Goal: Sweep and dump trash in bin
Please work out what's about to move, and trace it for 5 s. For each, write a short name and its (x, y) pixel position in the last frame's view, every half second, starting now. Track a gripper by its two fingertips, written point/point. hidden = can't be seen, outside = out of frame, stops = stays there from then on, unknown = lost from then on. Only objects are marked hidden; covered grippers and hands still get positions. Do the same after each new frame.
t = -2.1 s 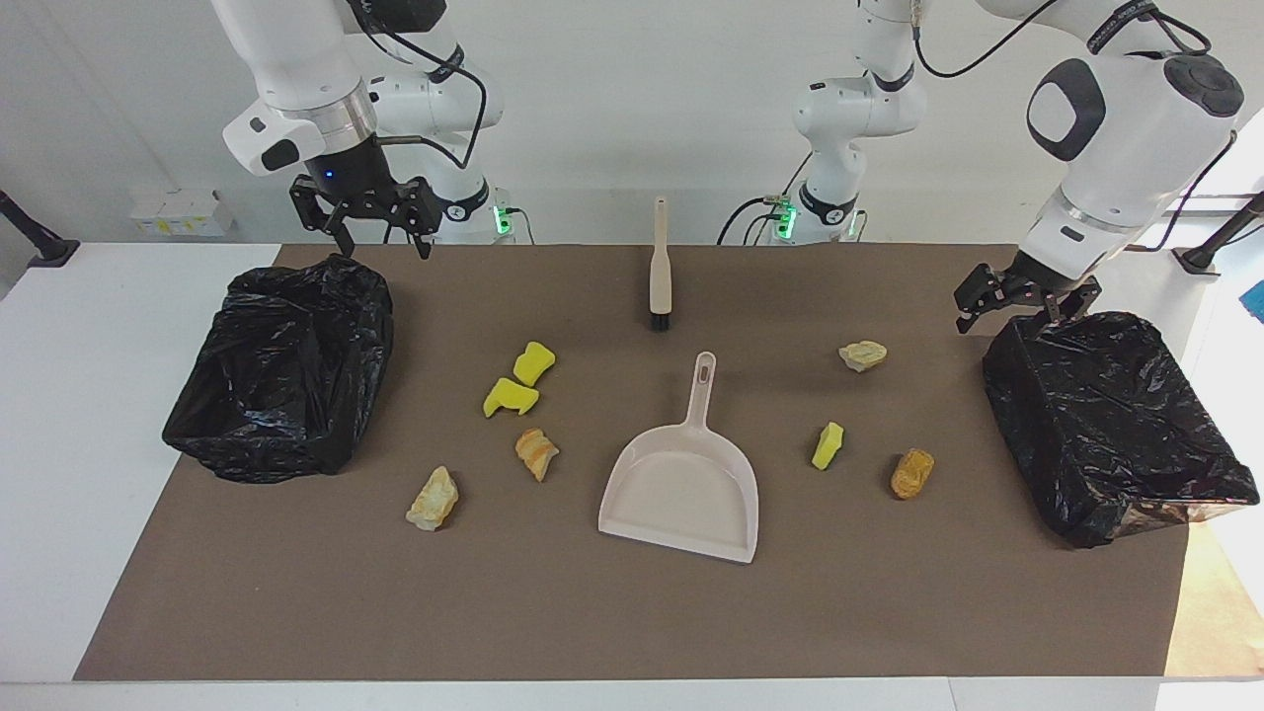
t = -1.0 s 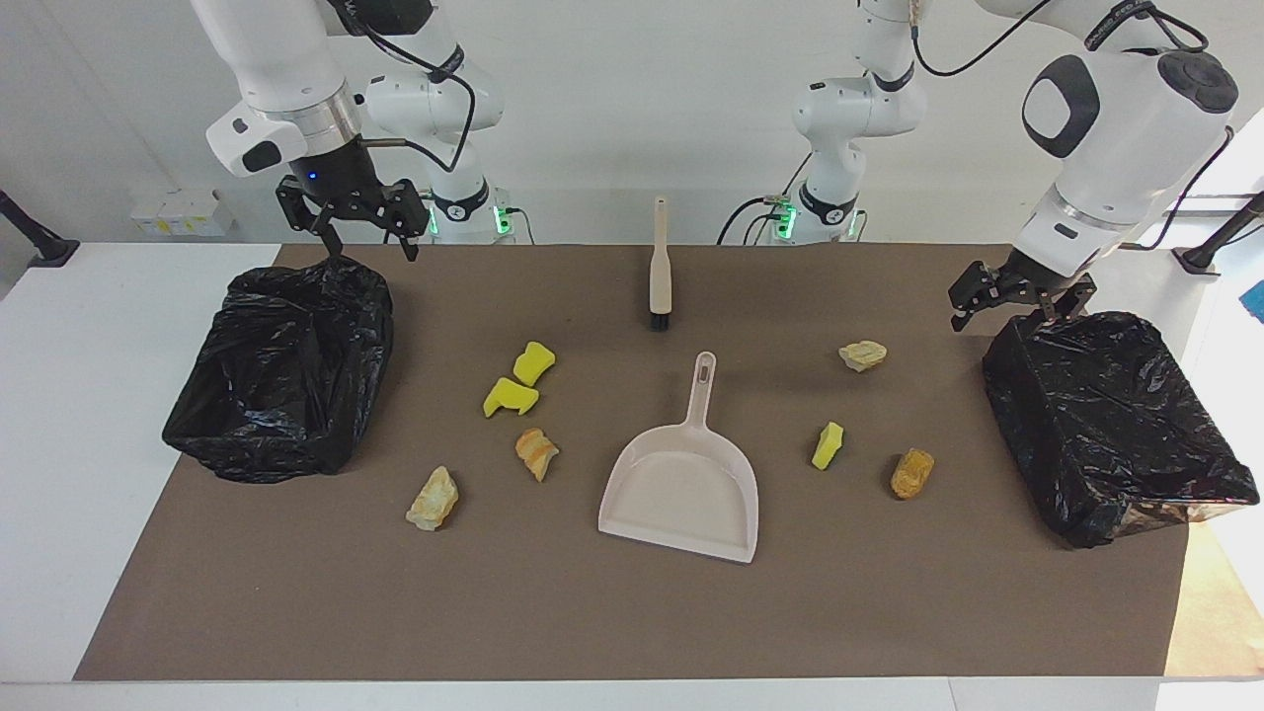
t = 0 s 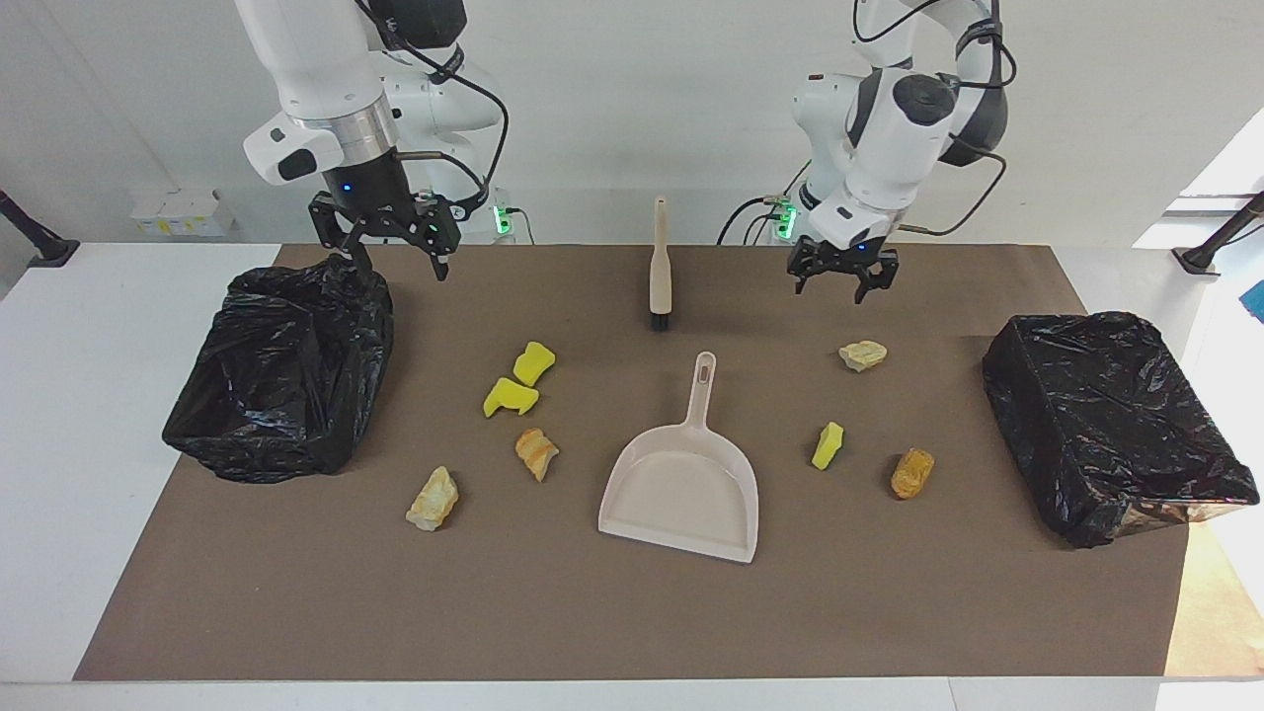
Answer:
beige dustpan: (681, 478) (681, 478) (681, 478) (681, 478) (681, 478) (681, 478) (678, 480) (673, 476) (652, 464) (616, 463) (585, 466)
beige hand brush: (660, 271) (660, 271) (660, 271) (660, 271) hidden hidden (780, 302) (825, 327) (916, 383) (950, 424) (952, 451)
robot's left gripper: (797, 291)/(852, 300) (687, 266)/(736, 274) (636, 237)/(681, 244) (635, 235)/(675, 243) (651, 240)/(663, 241) (675, 242)/(687, 242) (725, 257)/(738, 255) (799, 286)/(812, 285) (894, 337)/(910, 336) (966, 390)/(983, 391) (937, 398)/(953, 399)
robot's right gripper: (370, 272)/(440, 275) (435, 288)/(504, 289) (532, 350)/(594, 356) (587, 401)/(645, 414) (651, 405)/(708, 416) (672, 400)/(726, 408) (679, 412)/(708, 416) (673, 415)/(692, 416) (601, 405)/(618, 397) (540, 428)/(547, 412) (519, 461)/(521, 443)

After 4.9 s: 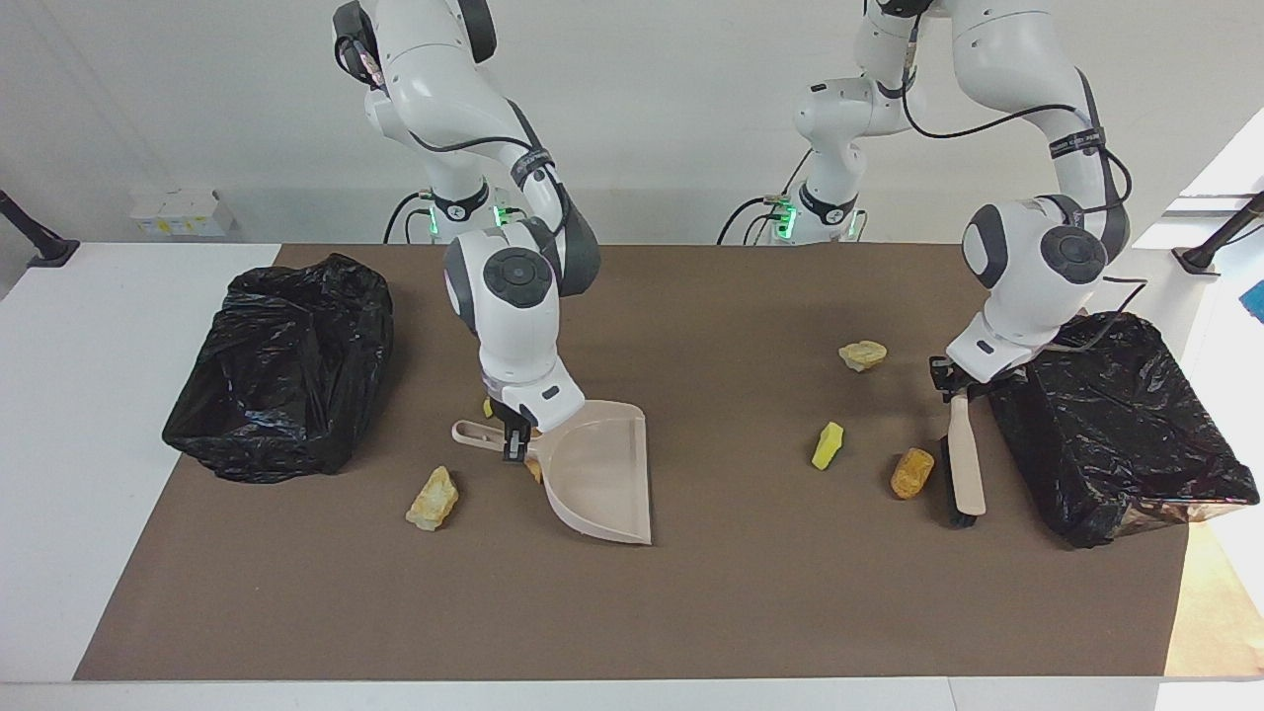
beige dustpan: (585, 466) (591, 463) (598, 456) (606, 447) (610, 434) (614, 433) (616, 434) (616, 435) (613, 437) (608, 439) (596, 444)
beige hand brush: (962, 452) (893, 438) (849, 420) (817, 397) (894, 322) (873, 310) (828, 353) (766, 392) (701, 397) (648, 399) (679, 388)
small pale bread piece: (863, 355) (863, 355) hidden (863, 355) (863, 355) (863, 355) (814, 386) (744, 407) (675, 418) (614, 428) (604, 433)
narrow yellow sponge piece: (828, 444) (821, 443) (795, 435) (750, 420) (741, 417) (741, 417) (741, 417) (714, 427) (655, 449) (602, 469) (589, 472)
orange-brown oval nugget: (910, 472) (869, 465) (822, 451) (776, 438) (768, 434) (768, 434) (768, 434) (747, 445) (692, 466) (643, 485) (630, 490)
robot's left gripper: (945, 399)/(961, 400) (856, 383)/(871, 383) (765, 354)/(779, 353) (814, 325)/(828, 321) (845, 299)/(854, 288) (826, 291)/(834, 282) (782, 329)/(791, 322) (738, 360)/(750, 356) (680, 353)/(693, 353) (630, 356)/(644, 357) (673, 344)/(687, 344)
robot's right gripper: (518, 459)/(520, 441) (527, 461)/(527, 443) (539, 451)/(538, 434) (545, 442)/(545, 425) (546, 437)/(547, 419) (552, 434)/(553, 417) (552, 436)/(553, 419) (553, 439)/(554, 422) (552, 439)/(553, 422) (542, 442)/(544, 425) (533, 445)/(535, 428)

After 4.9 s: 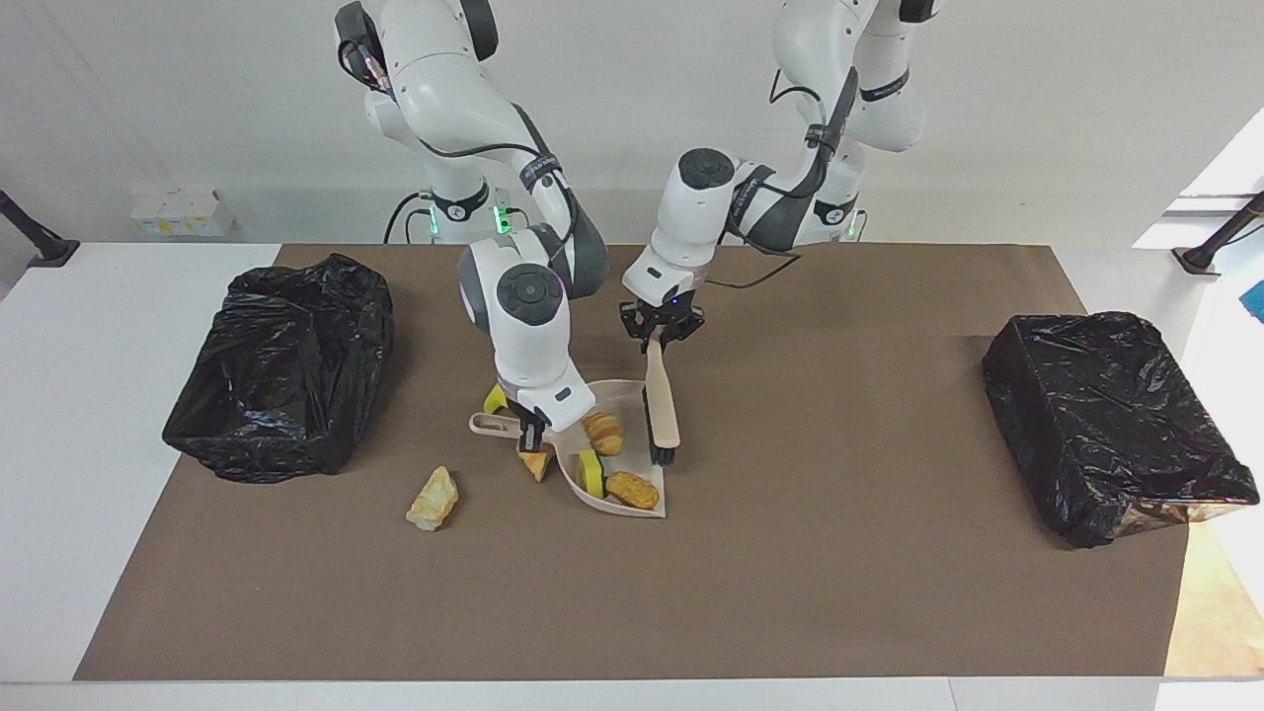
beige dustpan: (596, 444) (596, 444) (598, 446) (600, 448) (576, 425) (499, 388) (380, 339) (289, 313) (252, 307) stops
beige hand brush: (660, 391) (734, 378) (824, 364) (829, 358) (773, 329) (706, 303) stops
small pale bread piece: (604, 433) (604, 433) (606, 434) (608, 436) (587, 412) (513, 376) (397, 328) (308, 303) (281, 300) (327, 319) (348, 328)
narrow yellow sponge piece: (589, 472) (589, 472) (590, 474) (594, 476) (569, 453) (489, 415) (368, 365) (275, 339) (240, 329) (256, 327) (289, 331)
orange-brown oval nugget: (630, 490) (630, 490) (634, 492) (638, 494) (612, 471) (529, 435) (404, 382) (310, 356) (275, 352) (286, 356) (303, 364)
robot's left gripper: (660, 346)/(674, 347) (713, 332)/(728, 331) (804, 311)/(818, 309) (808, 305)/(822, 305) (767, 275)/(781, 275) (685, 267)/(698, 267) (680, 272)/(698, 271) (705, 284)/(752, 279) (787, 327)/(839, 325) (888, 332)/(945, 335) (940, 301)/(1006, 303)
robot's right gripper: (533, 445)/(535, 428) (533, 445)/(535, 428) (536, 446)/(537, 429) (537, 447)/(539, 430) (529, 418)/(532, 401) (419, 380)/(425, 362) (297, 326)/(304, 309) (197, 299)/(204, 283) (166, 284)/(175, 268) (182, 276)/(191, 260) (176, 260)/(187, 244)

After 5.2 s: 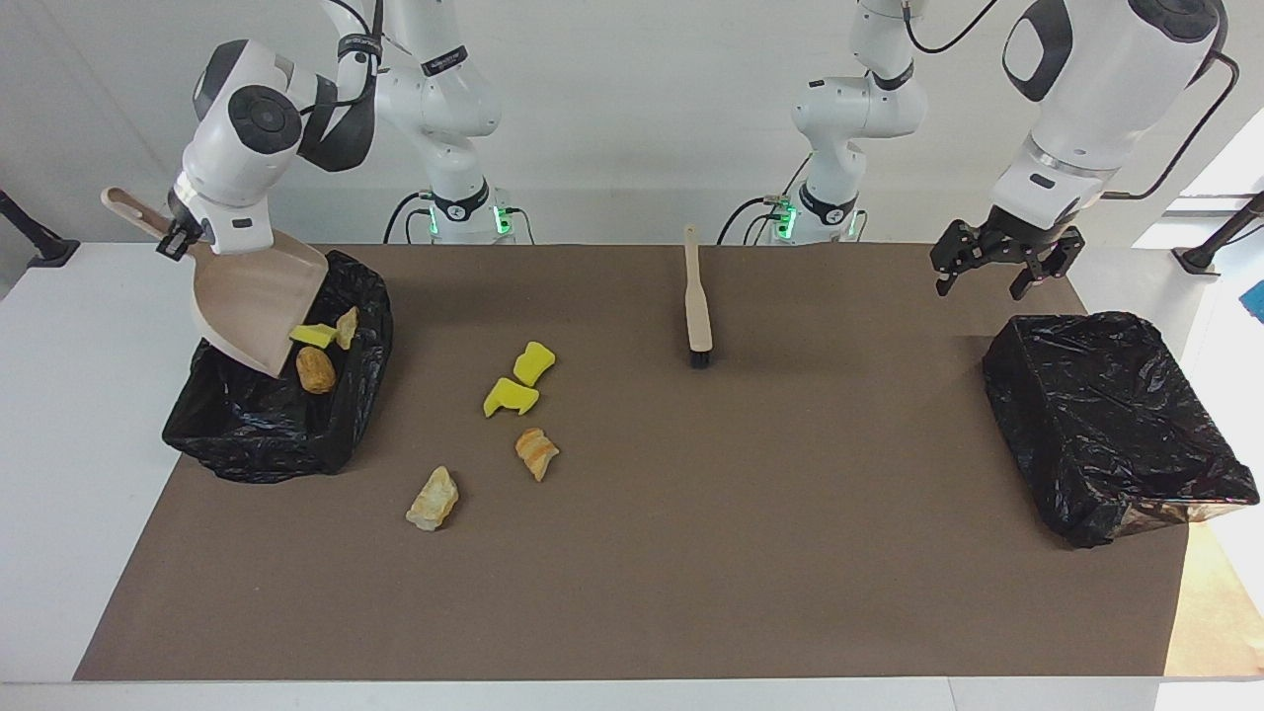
beige dustpan: (245, 294) (259, 289) (334, 324) (410, 378) (495, 449) (587, 486) (662, 487) (713, 470) stops
robot's right gripper: (168, 248)/(179, 232) (144, 217)/(157, 202) (251, 261)/(269, 251) (362, 303)/(383, 296) (478, 382)/(500, 380) (613, 415)/(633, 416) (684, 410)/(703, 410) (696, 405)/(715, 405) (701, 404)/(719, 403) (707, 397)/(729, 398) (726, 351)/(753, 351)

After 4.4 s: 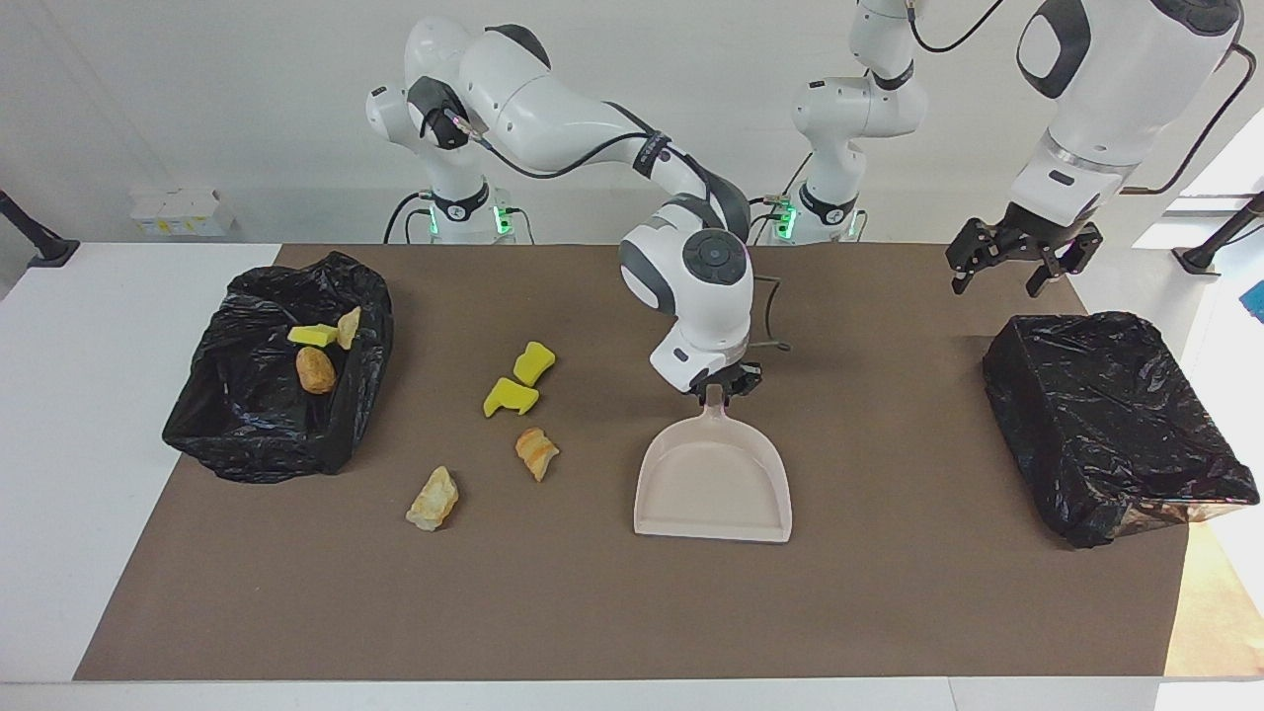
beige hand brush: hidden hidden (697, 304) (697, 304) (697, 304) (697, 304) (678, 298) (634, 292) (566, 304) (511, 338) (427, 436)
robot's left gripper: (961, 289)/(1029, 291) (961, 289)/(1029, 291) (961, 289)/(1030, 290) (954, 302)/(1024, 304) (844, 356)/(912, 368) (737, 384)/(792, 403) (713, 379)/(757, 394) (703, 378)/(750, 393) (686, 371)/(729, 383) (696, 374)/(725, 381) (706, 377)/(724, 381)
robot's right gripper: (704, 400)/(725, 400) (724, 363)/(751, 363) (697, 282)/(724, 282) (684, 261)/(708, 259) (678, 262)/(702, 260) (684, 261)/(701, 260) (681, 260)/(694, 259) (617, 242)/(631, 242) (561, 255)/(575, 257) (502, 296)/(517, 299) (426, 370)/(443, 371)

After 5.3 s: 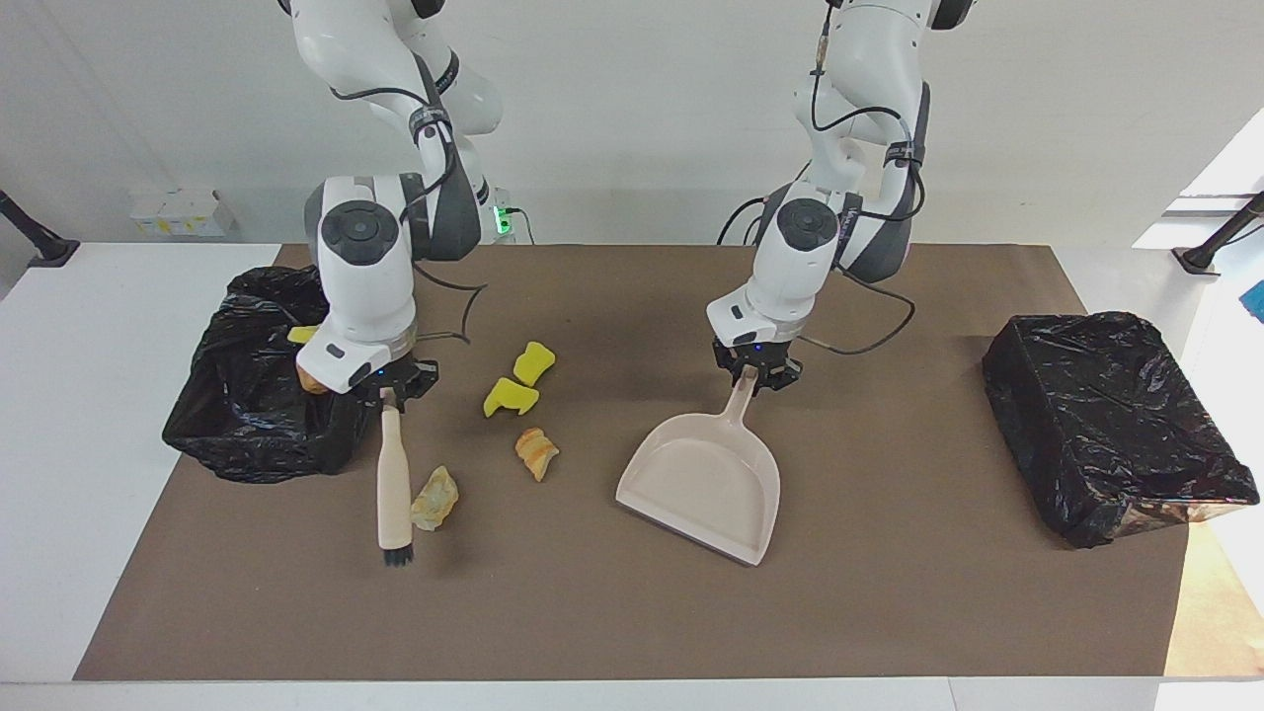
beige dustpan: (705, 472) (749, 459) (758, 447) (740, 420) (716, 413) (705, 413) (705, 413) (705, 416) (708, 417) (720, 400) (727, 380)
beige hand brush: (393, 478) (391, 486) (400, 481) (476, 446) (489, 411) (489, 414) (568, 403) (613, 373) (624, 354) (602, 326) (543, 307)
large pale bread chunk: (433, 498) (433, 498) (440, 494) (509, 458) (529, 443) (529, 440) (597, 413) (642, 396) (652, 394) (667, 374) (677, 352)
orange croissant piece: (535, 454) (535, 454) (535, 454) (557, 442) (568, 436) (571, 434) (632, 403) (670, 393) (681, 393) (699, 375) (709, 354)
notched yellow sponge piece: (510, 397) (510, 397) (510, 397) (510, 397) (510, 397) (510, 397) (562, 379) (618, 361) (629, 357) stops
robot's left gripper: (737, 386)/(754, 393) (798, 380)/(815, 392) (835, 365)/(848, 380) (804, 358)/(814, 373) (783, 367)/(792, 381) (785, 368)/(793, 383) (785, 369)/(793, 383) (781, 378)/(789, 392) (787, 383)/(794, 397) (805, 367)/(810, 382) (808, 350)/(813, 365)
robot's right gripper: (382, 409)/(400, 407) (369, 427)/(385, 424) (449, 385)/(464, 385) (501, 365)/(516, 366) (493, 335)/(509, 336) (485, 351)/(500, 351) (553, 342)/(567, 341) (611, 315)/(625, 313) (608, 286)/(622, 284) (604, 255)/(618, 256) (541, 246)/(554, 247)

